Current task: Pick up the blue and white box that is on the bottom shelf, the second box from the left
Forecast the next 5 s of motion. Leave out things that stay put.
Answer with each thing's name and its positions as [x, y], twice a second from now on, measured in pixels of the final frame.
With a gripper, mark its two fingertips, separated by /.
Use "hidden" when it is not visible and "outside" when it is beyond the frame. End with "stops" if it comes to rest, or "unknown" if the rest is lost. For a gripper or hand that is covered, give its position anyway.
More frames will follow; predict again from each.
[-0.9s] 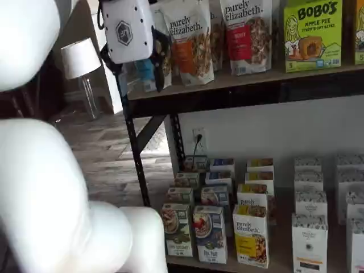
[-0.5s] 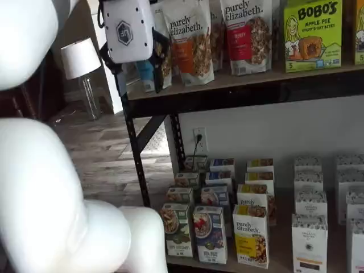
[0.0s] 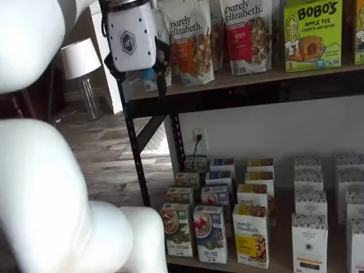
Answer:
gripper: [128, 97]/[160, 93] [139, 117]/[169, 114] [148, 142]/[177, 140] [156, 169]/[182, 168] [160, 186]/[185, 186] [164, 200]/[188, 200] [166, 208]/[189, 208] [173, 212]/[195, 211] [179, 213]/[201, 212] [184, 211]/[205, 211] [188, 209]/[209, 209]

